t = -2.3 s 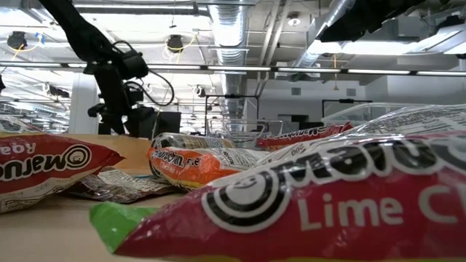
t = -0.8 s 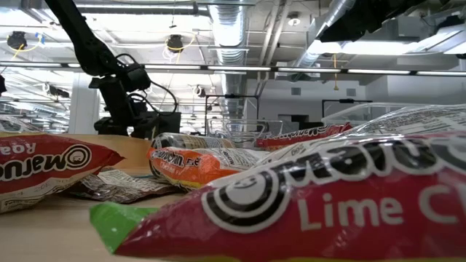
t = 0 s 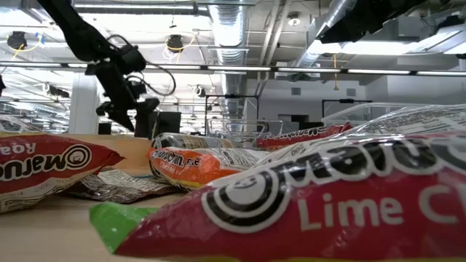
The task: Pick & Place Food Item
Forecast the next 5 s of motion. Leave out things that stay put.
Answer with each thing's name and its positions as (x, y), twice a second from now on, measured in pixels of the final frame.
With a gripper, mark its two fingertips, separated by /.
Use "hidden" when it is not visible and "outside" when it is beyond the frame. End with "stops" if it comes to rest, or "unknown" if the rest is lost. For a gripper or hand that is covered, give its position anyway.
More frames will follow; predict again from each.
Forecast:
robot's left gripper: (134, 130)/(147, 130) (173, 69)/(172, 59) (168, 16)/(156, 5) outside outside outside (217, 16)/(225, 16) (221, 22)/(229, 23) (191, 67)/(193, 58) (158, 110)/(154, 97) (124, 146)/(110, 142)

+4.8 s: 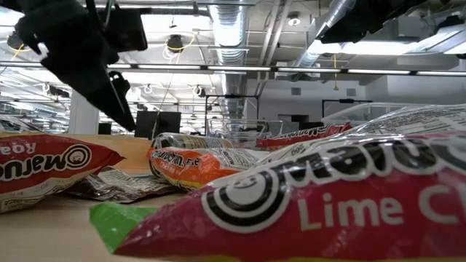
gray serving spoon: (188, 169) (188, 169) (188, 169) (188, 169) (188, 168) (189, 167) (190, 165) (196, 152) (197, 134) (192, 145) (186, 161)
black utensil with teal handle: (199, 171) (199, 171) (199, 171) (199, 171) (200, 170) (201, 169) (202, 166) (204, 155) (197, 137) (193, 147) (193, 163)
labeled food can: (194, 155) (194, 155) (194, 155) (196, 155) (202, 155) (208, 155) stops
robot's left gripper: (135, 129)/(123, 118) (130, 168)/(120, 175) (143, 159)/(144, 169) (166, 151)/(164, 160) (193, 147)/(192, 150) (205, 173)/(205, 178) (206, 175)/(206, 176) (215, 150)/(215, 150) (196, 137)/(196, 137) (199, 133)/(199, 133) (199, 133)/(199, 133)

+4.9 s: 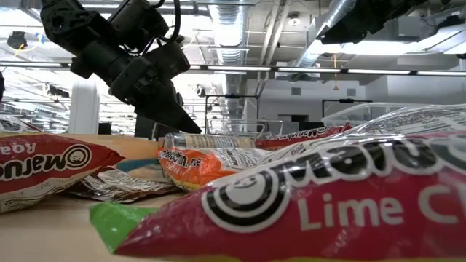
gray serving spoon: (186, 160) (185, 167) (185, 167) (185, 167) (186, 167) (186, 167) (182, 167) stops
black utensil with teal handle: (191, 161) (199, 170) stops
robot's left gripper: (199, 133)/(199, 133) (196, 140)/(195, 140) (182, 160)/(181, 163) (177, 174)/(178, 178) (171, 178)/(171, 179) (150, 176)/(151, 179) (159, 161)/(157, 166) (164, 162)/(160, 166) (164, 168)/(159, 170) (167, 172)/(162, 175) (163, 174)/(160, 177)
robot's right gripper: (325, 38)/(322, 43) (325, 38)/(322, 43) (325, 38)/(321, 44) (317, 51)/(314, 55) stops

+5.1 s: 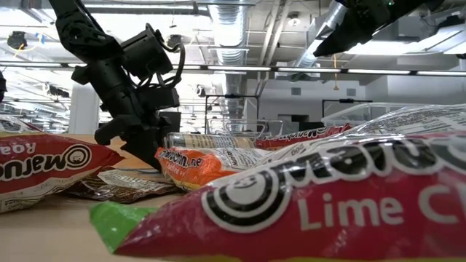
gray serving spoon: (179, 167) (177, 166) (176, 162) (176, 156) (181, 148) (193, 126) (208, 98) (224, 69) (235, 57) (239, 73) (243, 89)
robot's left gripper: (163, 175)/(160, 176) (166, 172)/(166, 172) (176, 164)/(176, 164) (184, 158)/(184, 158) (190, 152)/(190, 152) (208, 117)/(208, 117) (222, 90)/(221, 90) (235, 60)/(235, 60) (245, 40)/(245, 40) (262, 74)/(262, 74) (255, 93)/(255, 93)

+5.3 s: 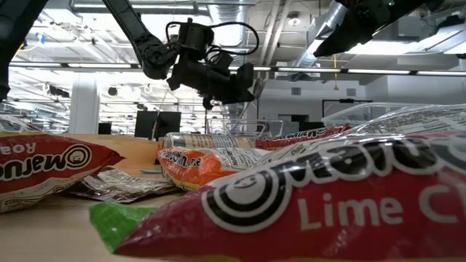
gray serving spoon: (245, 98) (244, 106) (243, 113) (240, 128) (240, 129) hidden hidden hidden hidden hidden hidden
robot's left gripper: (253, 99)/(253, 99) (250, 107)/(250, 107) (248, 113)/(248, 113) (249, 126)/(250, 126) (250, 126)/(250, 126) (250, 126)/(250, 125) (247, 126)/(251, 125) (248, 126)/(251, 125) (250, 120)/(253, 119) (254, 44)/(256, 43) (220, 61)/(220, 60)

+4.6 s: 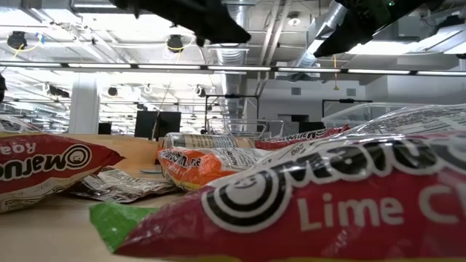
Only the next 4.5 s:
robot's left gripper: (248, 41)/(249, 40) (221, 58)/(221, 57) (223, 56)/(223, 55) (222, 49)/(221, 46) (181, 93)/(171, 88) (179, 122)/(171, 112) (208, 125)/(207, 110) (241, 119)/(244, 111) (235, 141)/(242, 135) (231, 154)/(239, 148)

